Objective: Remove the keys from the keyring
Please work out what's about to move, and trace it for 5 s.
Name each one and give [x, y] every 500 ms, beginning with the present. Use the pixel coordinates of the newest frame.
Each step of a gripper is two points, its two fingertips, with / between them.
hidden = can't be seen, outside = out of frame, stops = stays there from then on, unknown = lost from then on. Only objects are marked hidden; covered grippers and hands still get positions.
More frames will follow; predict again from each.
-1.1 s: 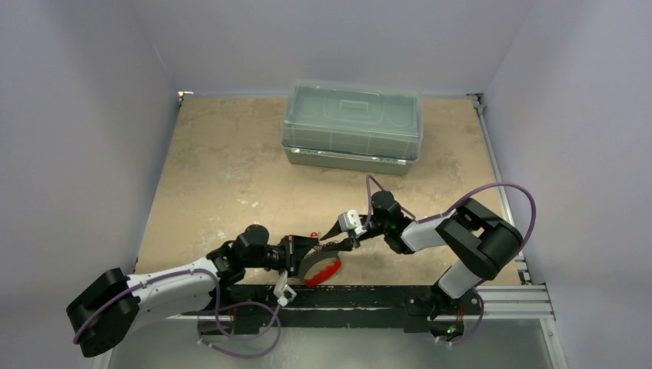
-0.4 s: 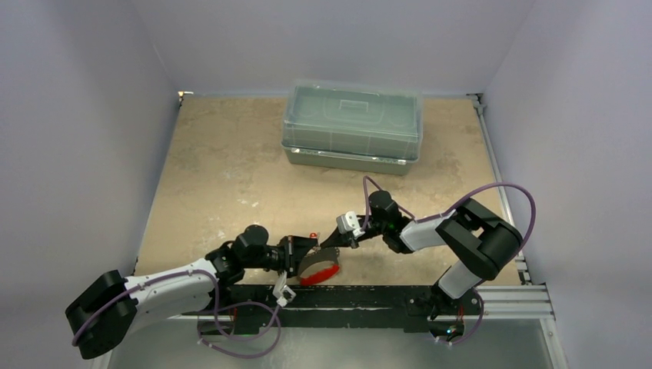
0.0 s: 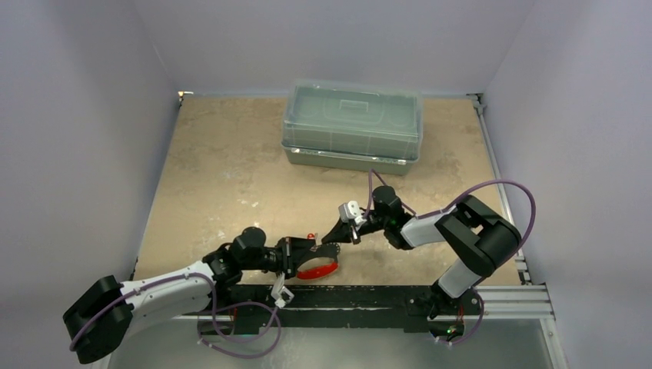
metal keyring holder with red handle: [317, 261] [314, 268] [313, 268] [313, 268] [313, 267] [313, 263] [316, 256] [320, 235] [321, 219] [327, 216] [327, 216]
small key with red tag: [312, 237] [312, 240] [312, 240] [312, 240] [311, 240] [310, 239] [306, 238] [303, 228] [294, 219] hidden hidden
robot's left gripper: [315, 243]/[315, 244] [315, 245]/[315, 245] [316, 245]/[315, 245] [316, 245]/[315, 245] [315, 245]/[314, 246] [315, 245]/[314, 245] [314, 245]/[314, 246] [309, 234]/[308, 235] [296, 218]/[295, 220] [278, 209]/[278, 210] [247, 202]/[248, 203]
robot's right gripper: [322, 240]/[322, 240] [324, 244]/[322, 235] [320, 252]/[317, 245] [317, 251]/[316, 248] [317, 249]/[317, 249] [317, 242]/[317, 242] [322, 236]/[322, 236] [331, 221]/[331, 221] [332, 207]/[332, 207] [338, 209]/[340, 196] [351, 195]/[363, 171]

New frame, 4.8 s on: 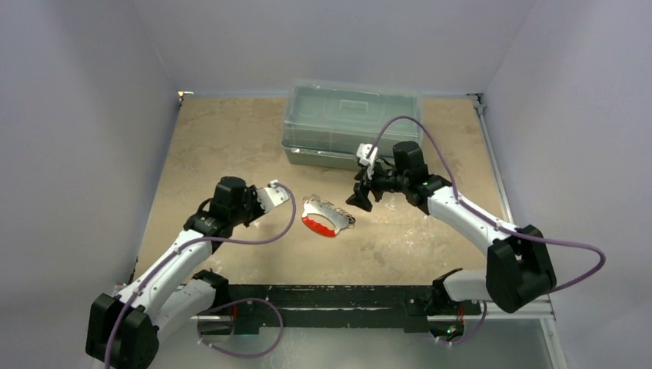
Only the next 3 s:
robot's left gripper: [258, 203]/[259, 204] [238, 193]/[240, 194] [242, 200]/[243, 201] [241, 202]/[244, 203] [233, 183]/[247, 191] [230, 159]/[253, 171] [228, 168]/[254, 177]
robot's right gripper: [346, 200]/[354, 179] [358, 189]/[374, 166] [360, 190]/[376, 168] [360, 193]/[376, 171] [369, 187]/[387, 168] [398, 172]/[423, 158] [411, 170]/[439, 160]

